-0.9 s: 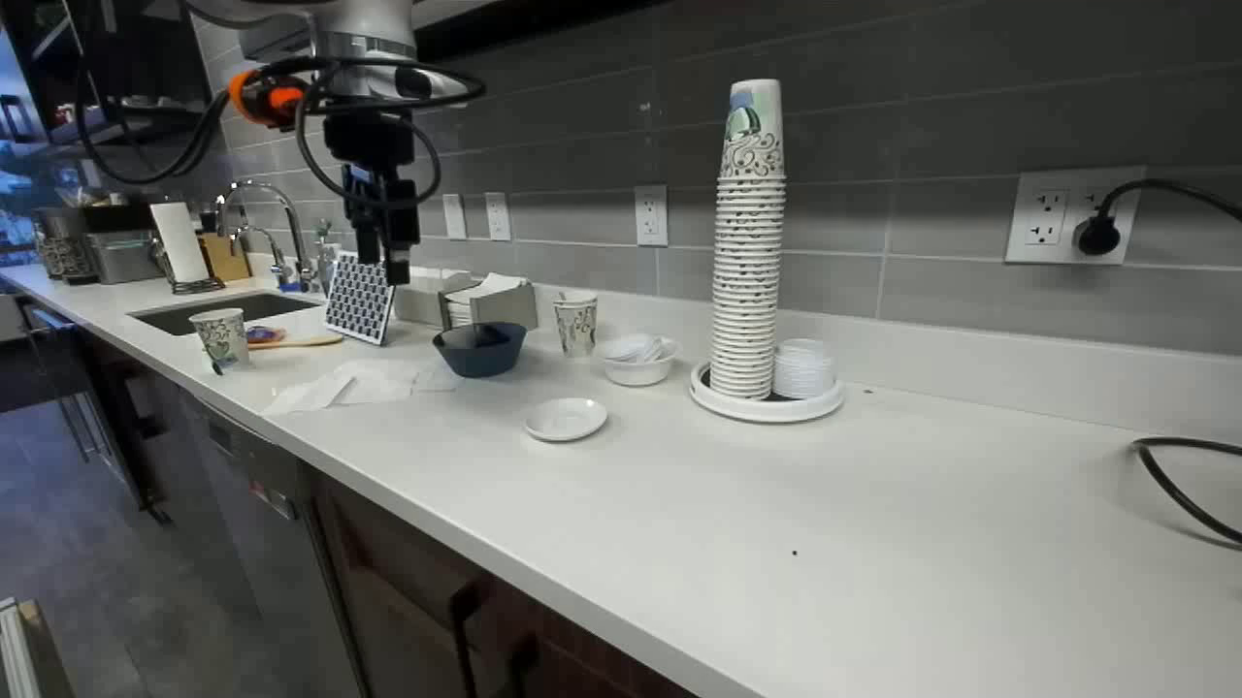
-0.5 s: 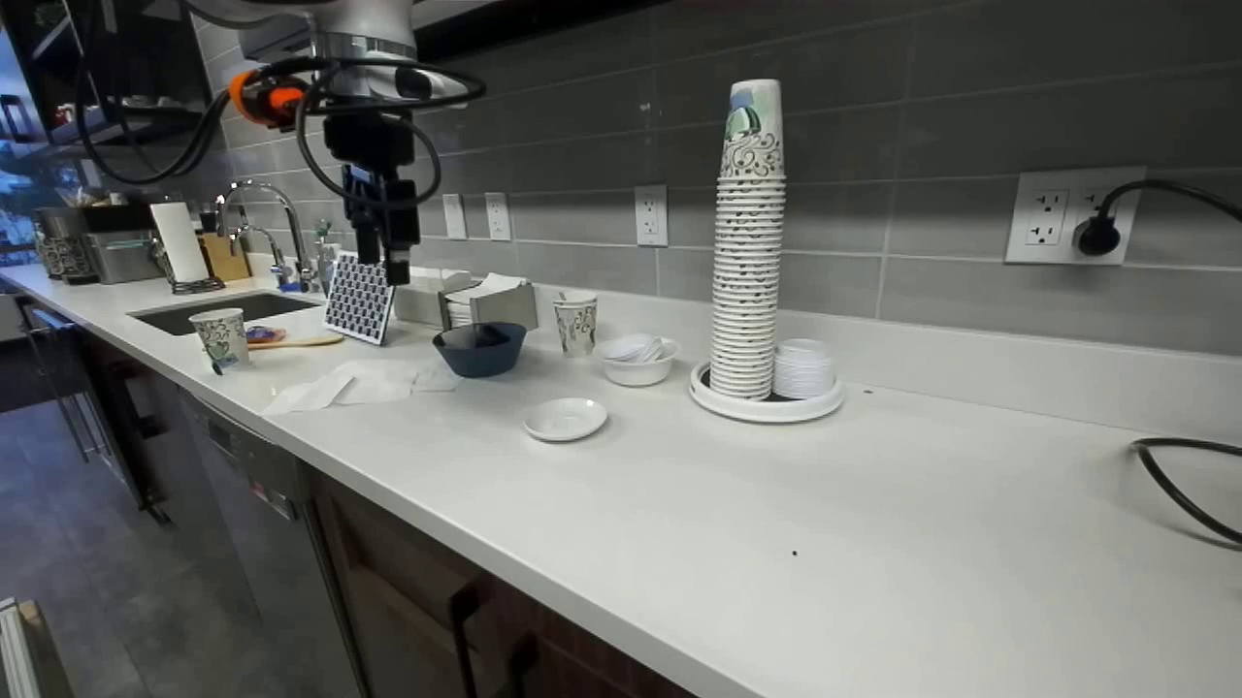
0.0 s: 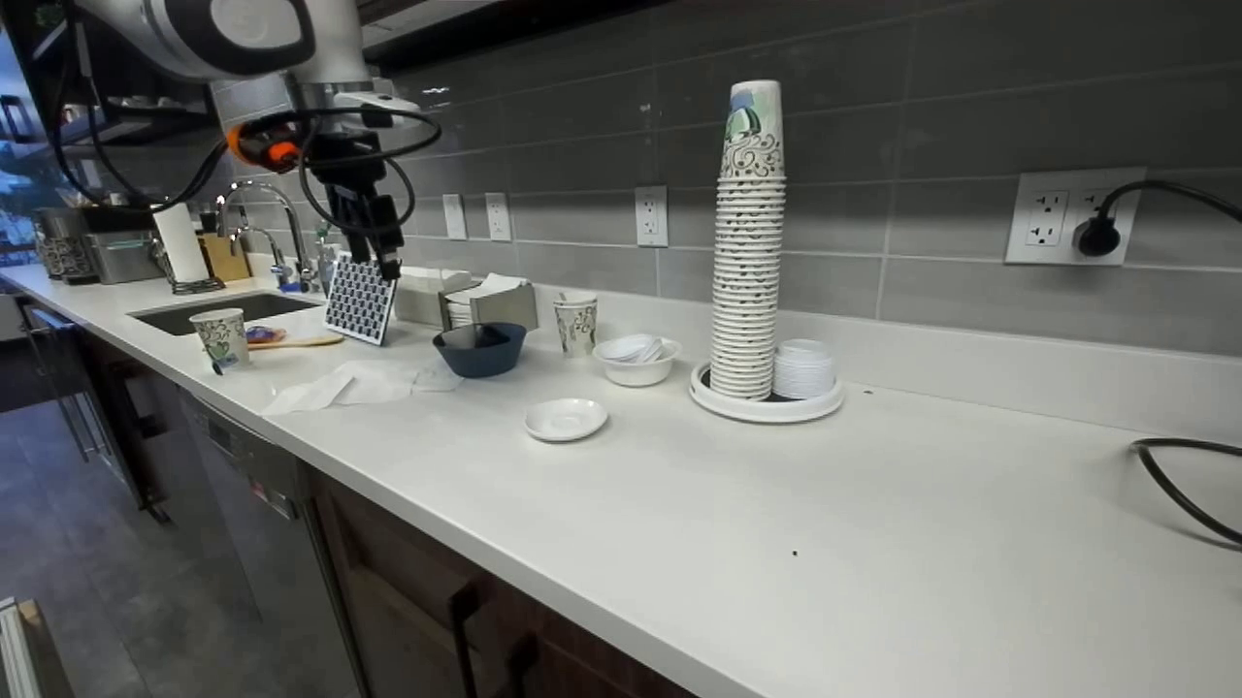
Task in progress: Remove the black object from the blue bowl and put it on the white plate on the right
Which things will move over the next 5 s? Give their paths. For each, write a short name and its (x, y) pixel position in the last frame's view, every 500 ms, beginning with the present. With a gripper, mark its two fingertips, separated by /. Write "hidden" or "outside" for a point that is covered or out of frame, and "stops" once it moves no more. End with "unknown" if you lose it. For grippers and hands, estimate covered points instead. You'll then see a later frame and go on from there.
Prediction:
black avocado-shaped object: (489, 343) (489, 343) (489, 343) (489, 343) (489, 343) (489, 343) (493, 329) (499, 302) (536, 337) (540, 365) (546, 393)
gripper: (392, 278)/(366, 262) (433, 305)/(413, 291) (439, 307)/(419, 293) (457, 318)/(438, 303) (481, 335)/(466, 320) (494, 342)/(486, 328) (493, 344)/(490, 338) (490, 305)/(488, 300) (537, 334)/(540, 329) (536, 369)/(540, 364) (540, 398)/(544, 392)

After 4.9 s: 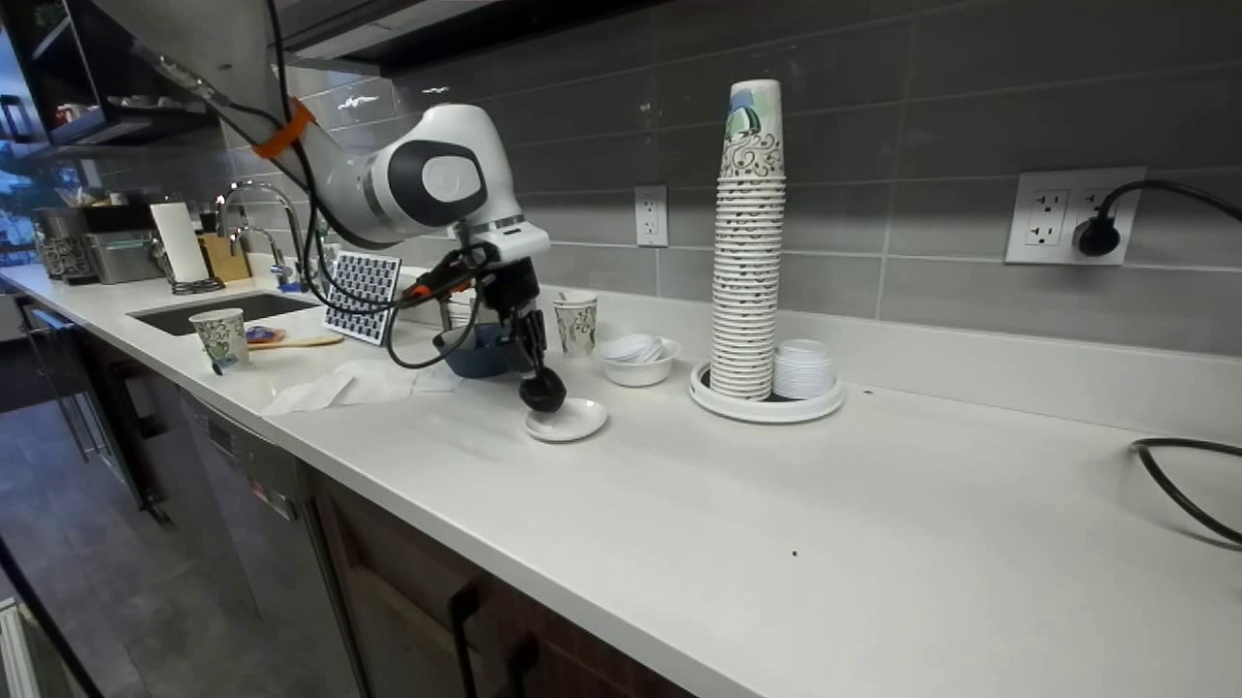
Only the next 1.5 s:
gripper: (538, 392)/(542, 386) (554, 398)/(561, 387) (528, 375)/(539, 351) (444, 364)/(439, 342)

